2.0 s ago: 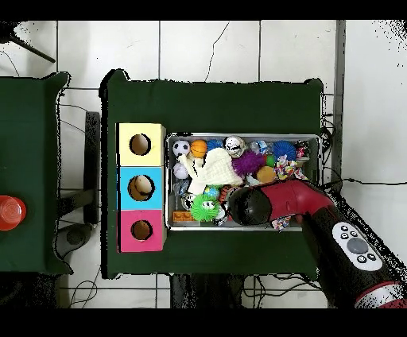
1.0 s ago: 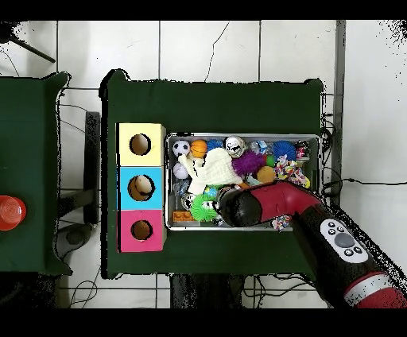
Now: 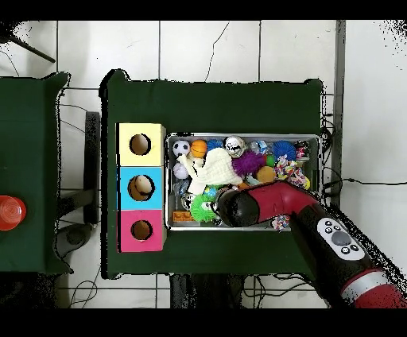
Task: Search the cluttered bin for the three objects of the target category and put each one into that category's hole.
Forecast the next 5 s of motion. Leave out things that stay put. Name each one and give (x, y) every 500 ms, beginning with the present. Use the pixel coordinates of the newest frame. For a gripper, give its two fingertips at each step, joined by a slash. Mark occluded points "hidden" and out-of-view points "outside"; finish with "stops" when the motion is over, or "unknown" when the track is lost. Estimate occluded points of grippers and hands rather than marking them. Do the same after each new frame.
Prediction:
gripper: (218, 200)/(226, 192) (218, 200)/(226, 192) (219, 198)/(227, 190) (219, 196)/(228, 189) (219, 196)/(228, 189) (220, 196)/(228, 188) (221, 196)/(229, 188) (227, 192)/(227, 192) (227, 191)/(227, 191) (232, 191)/(232, 191) (239, 187)/(239, 187)

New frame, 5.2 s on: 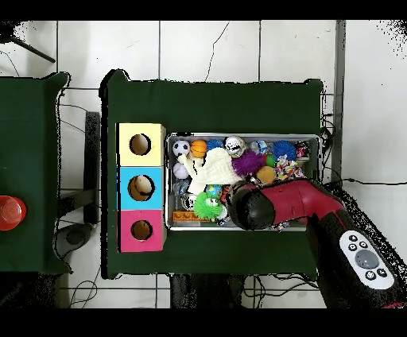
gripper: (241, 185)/(241, 185) (241, 186)/(241, 186) (234, 191)/(234, 191) (226, 198)/(234, 190) (225, 199)/(234, 190) (220, 200)/(229, 191) (217, 199)/(225, 191) (218, 198)/(226, 190) (221, 198)/(229, 190) stops

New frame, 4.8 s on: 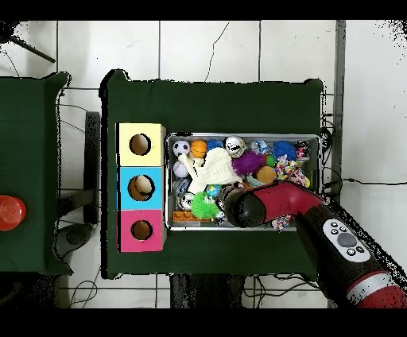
purple plastic cup: hidden hidden hidden hidden hidden hidden hidden (6, 247) (11, 242) stops
gripper: (223, 196)/(232, 188) (224, 197)/(232, 188) (225, 197)/(232, 188) (226, 196)/(232, 188) (230, 189)/(230, 189) (230, 188)/(230, 188) (233, 190)/(233, 190) (237, 188)/(237, 188) (241, 188)/(241, 188) (233, 194)/(242, 186) (232, 195)/(240, 187)

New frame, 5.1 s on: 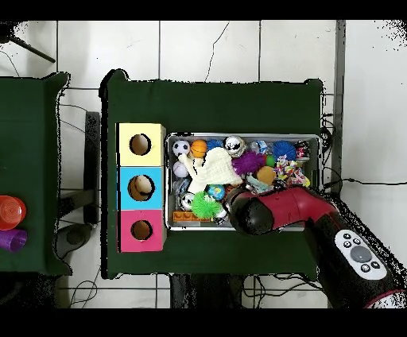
gripper: (231, 196)/(240, 187) (224, 199)/(232, 190) (222, 198)/(230, 189) (222, 196)/(230, 188) (226, 192)/(234, 184) (233, 186)/(240, 176) (229, 180)/(236, 171) (224, 182)/(230, 173) (228, 179)/(235, 170) (230, 179)/(238, 171) (232, 182)/(240, 174)

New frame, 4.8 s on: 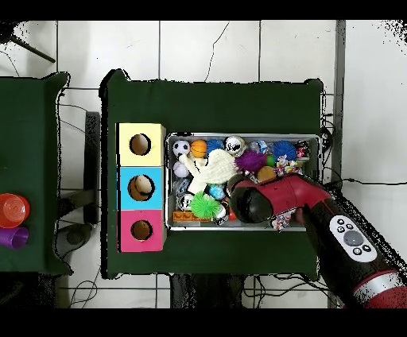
gripper: (231, 180)/(239, 171) (237, 190)/(245, 181) (241, 195)/(249, 186) (240, 201)/(248, 192) (240, 207)/(248, 199) (240, 210)/(248, 202) (237, 214)/(245, 206) (236, 216)/(243, 207) (236, 216)/(244, 207) (236, 215)/(245, 209) (238, 211)/(249, 207)

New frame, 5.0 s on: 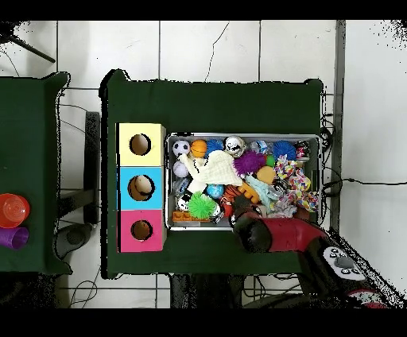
gripper: (238, 211)/(249, 207) (238, 210)/(249, 208) (238, 211)/(249, 210) (236, 210)/(248, 211) (234, 211)/(246, 212) (233, 210)/(244, 213) (233, 210)/(245, 213) (231, 208)/(242, 212) (230, 207)/(241, 211) stops

